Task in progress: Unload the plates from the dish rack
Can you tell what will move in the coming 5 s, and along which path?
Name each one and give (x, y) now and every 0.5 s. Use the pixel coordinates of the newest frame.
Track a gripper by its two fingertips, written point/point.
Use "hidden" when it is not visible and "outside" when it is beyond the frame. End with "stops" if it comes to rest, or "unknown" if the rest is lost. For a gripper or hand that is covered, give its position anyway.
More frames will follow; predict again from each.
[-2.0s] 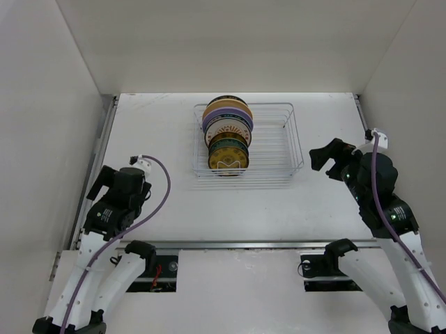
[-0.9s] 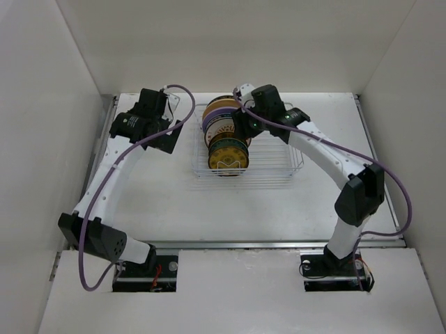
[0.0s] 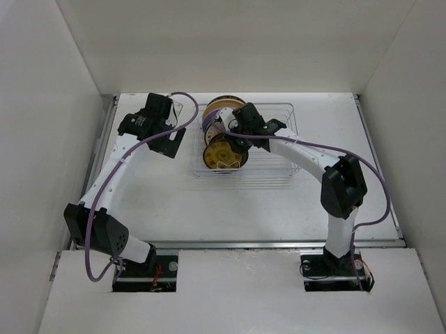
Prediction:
yellow patterned plate: (223, 157) (234, 134) (242, 192) (239, 212) (240, 213) (240, 213) (240, 213) (240, 213) (240, 213) (240, 213) hidden
teal patterned plate: (229, 154) (229, 154) (229, 154) (229, 154) (229, 154) (229, 154) (230, 148) (234, 156) (240, 190) (243, 205) (241, 212)
robot's left gripper: (141, 141)/(169, 152) (143, 140)/(171, 152) (172, 131)/(189, 143) (213, 134)/(219, 145) (218, 137)/(223, 146) (220, 141)/(224, 147) (221, 138)/(222, 140) (213, 128)/(215, 130) (228, 186)/(229, 188) (232, 190)/(234, 194) (225, 186)/(234, 201)
robot's right gripper: (234, 150)/(235, 148) (246, 131)/(246, 130) (252, 188)/(253, 188) (252, 210)/(252, 210) (251, 209)/(259, 208) (252, 210)/(265, 208) (252, 204)/(266, 202) (251, 186)/(266, 183) (274, 157)/(293, 161) (281, 160)/(301, 165) (280, 161)/(301, 165)

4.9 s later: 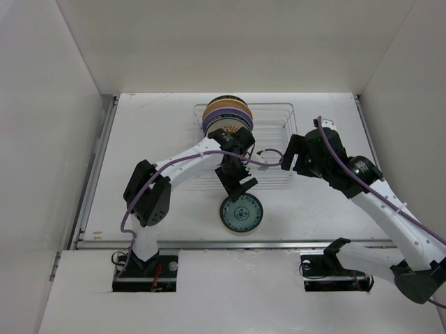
yellow patterned plate: (229, 148) (229, 148) (229, 148) (223, 141) (228, 126) (245, 163) (245, 201) (243, 208) stops
robot's left gripper: (226, 186)/(235, 201) (199, 151)/(215, 168) (161, 139)/(184, 148) (174, 153)/(194, 160) (192, 158)/(195, 158) (193, 158)/(195, 158) (194, 158)/(196, 158) (196, 158)/(198, 158) (195, 158)/(199, 157) (185, 153)/(197, 152) (184, 152)/(196, 151)
robot's right gripper: (281, 160)/(301, 165) (263, 147)/(285, 146) (233, 141)/(246, 135) (235, 136)/(236, 135) (242, 123)/(242, 123) (262, 160)/(262, 160) (260, 200)/(260, 200) (250, 209)/(267, 205) (241, 146)/(259, 140) (238, 126)/(247, 122) (236, 117)/(243, 112)

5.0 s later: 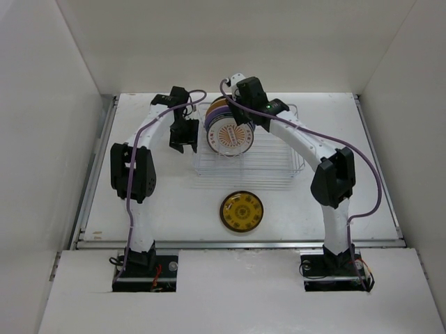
white plate with orange sunburst: (230, 136) (230, 136) (230, 135) (232, 132) (243, 121) (242, 139) (239, 161) (237, 170) (233, 173) (230, 172) (230, 169)
robot's left gripper: (184, 152)/(196, 151) (192, 155)/(197, 155) (195, 155)/(197, 155) (195, 155)/(197, 155) (194, 155)/(198, 155) (180, 139)/(200, 141) (200, 148)/(217, 157) (215, 161)/(217, 162) (210, 164)/(212, 165) (210, 165)/(211, 166) (206, 160)/(207, 161)
robot's right gripper: (236, 117)/(243, 112) (236, 119)/(242, 116) (240, 123)/(242, 121) (243, 119)/(245, 117) (258, 113)/(258, 113) (259, 130)/(259, 130) (257, 155)/(258, 155) (256, 162)/(256, 162) (252, 162)/(252, 162) (250, 161)/(250, 161) (245, 154)/(246, 154)

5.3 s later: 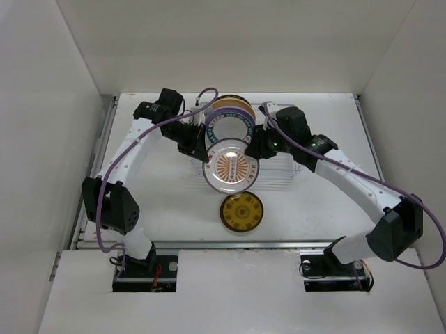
white plate with orange sunburst: (231, 166) (230, 163) (212, 154) (166, 148) (160, 160) (163, 176) stops
robot's left gripper: (207, 160)/(209, 160) (207, 159)/(208, 159) (191, 153)/(193, 153) (141, 152)/(142, 151) (144, 179)/(145, 178) (141, 184)/(145, 181) (134, 186)/(145, 178) (139, 171)/(152, 167) (172, 143)/(186, 145) (189, 154)/(196, 155) (195, 155)/(197, 155)
robot's right gripper: (244, 152)/(250, 150) (237, 152)/(255, 147) (240, 131)/(261, 127) (235, 114)/(248, 109) (231, 114)/(243, 106) (229, 117)/(240, 108) (227, 115)/(237, 106) (229, 122)/(239, 113) (230, 123)/(240, 114) (232, 123)/(242, 115) (238, 118)/(240, 116)

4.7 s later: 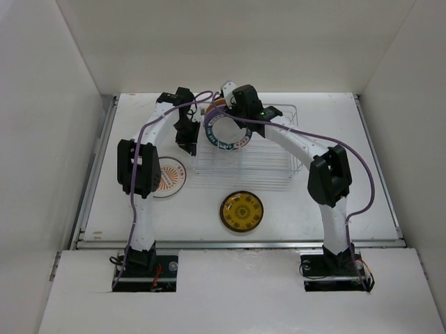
white plate with green rim: (229, 131) (229, 127) (238, 117) (245, 125) (229, 137) (221, 141) (186, 133) (160, 156) (161, 172) (166, 175) (167, 175)
purple plate: (229, 124) (229, 124) (229, 124) (229, 124) (229, 124) (229, 124) (229, 124) (229, 124) (229, 124) (225, 119) (224, 110)
robot's left gripper: (194, 155)/(196, 155) (195, 154)/(197, 154) (195, 154)/(208, 154) (187, 138)/(208, 139) (192, 135)/(210, 138) (206, 144)/(207, 144) (175, 141)/(176, 140) (136, 164)/(137, 163) (143, 175)/(144, 174) (139, 180)/(149, 175) (138, 179)/(150, 174)
robot's right gripper: (237, 120)/(240, 116) (240, 119)/(241, 117) (254, 104)/(254, 104) (264, 119)/(264, 119) (247, 133)/(247, 133) (246, 135)/(246, 135) (228, 128)/(239, 126) (239, 105)/(255, 102) (239, 117)/(251, 113) (245, 113)/(250, 111) (248, 109)/(248, 109)

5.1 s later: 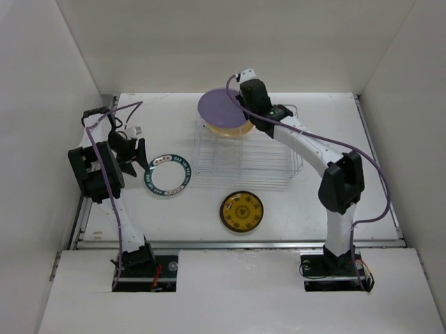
purple plate: (224, 109) (279, 77) (332, 131) (335, 152) (329, 155) stops
plain tan plate: (230, 118) (230, 118) (230, 118) (230, 118) (230, 118) (230, 118) (230, 117) (229, 115) (237, 91) (275, 97) (324, 134)
robot's left gripper: (137, 175)/(149, 171) (143, 160)/(156, 159) (143, 161)/(156, 160) (143, 162)/(156, 161) (144, 162)/(156, 161) (144, 164)/(157, 162) (142, 163)/(156, 162) (142, 166)/(156, 165) (159, 152)/(172, 153) (167, 153)/(180, 154) (165, 156)/(178, 157)
robot's right gripper: (251, 105)/(251, 105) (301, 96)/(301, 96) (340, 154)/(340, 154) (331, 178)/(331, 178) (328, 169)/(329, 183) (313, 119)/(328, 135) (235, 109)/(252, 100) (245, 106)/(248, 105) (259, 93)/(260, 93) (340, 102)/(341, 102) (340, 160)/(341, 161)

